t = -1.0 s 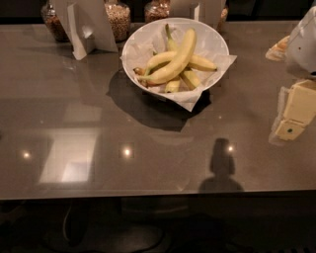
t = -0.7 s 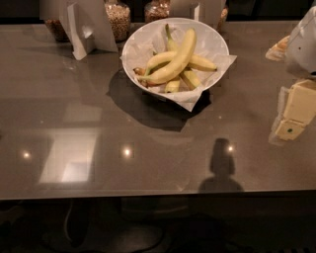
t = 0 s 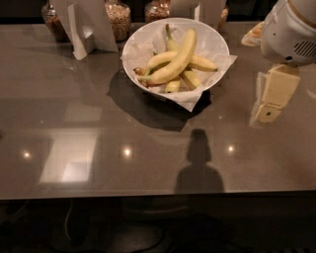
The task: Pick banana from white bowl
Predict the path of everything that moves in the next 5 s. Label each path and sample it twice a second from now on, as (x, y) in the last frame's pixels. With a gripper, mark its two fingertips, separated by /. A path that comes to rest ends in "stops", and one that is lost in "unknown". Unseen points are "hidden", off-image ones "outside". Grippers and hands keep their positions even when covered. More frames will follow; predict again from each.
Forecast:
robot gripper: (243, 43)/(254, 125) (213, 25)/(235, 106) (184, 12)/(216, 89) (166, 13)/(199, 86) (160, 29)/(186, 81) (161, 52)/(174, 75) (164, 59)/(178, 80) (168, 56)/(189, 87) (170, 52)/(195, 85) (171, 56)/(190, 85) (169, 56)/(186, 83)

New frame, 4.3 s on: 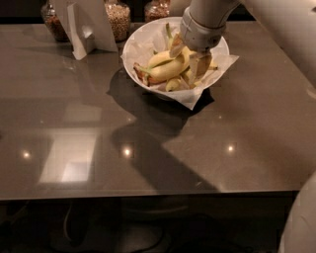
yellow banana: (176, 61) (176, 62) (177, 62) (177, 63) (177, 63) (176, 64) (176, 65) (181, 65) (190, 63) (205, 61) (222, 59)
robot gripper: (172, 56)/(192, 86) (170, 56)/(187, 83) (167, 55)/(183, 81) (165, 56)/(180, 80) (166, 59)/(179, 81) (167, 62)/(177, 81) (167, 62)/(176, 80) (175, 62)/(185, 81) (183, 58)/(193, 80) (199, 56)/(211, 81) (217, 53)/(230, 81)

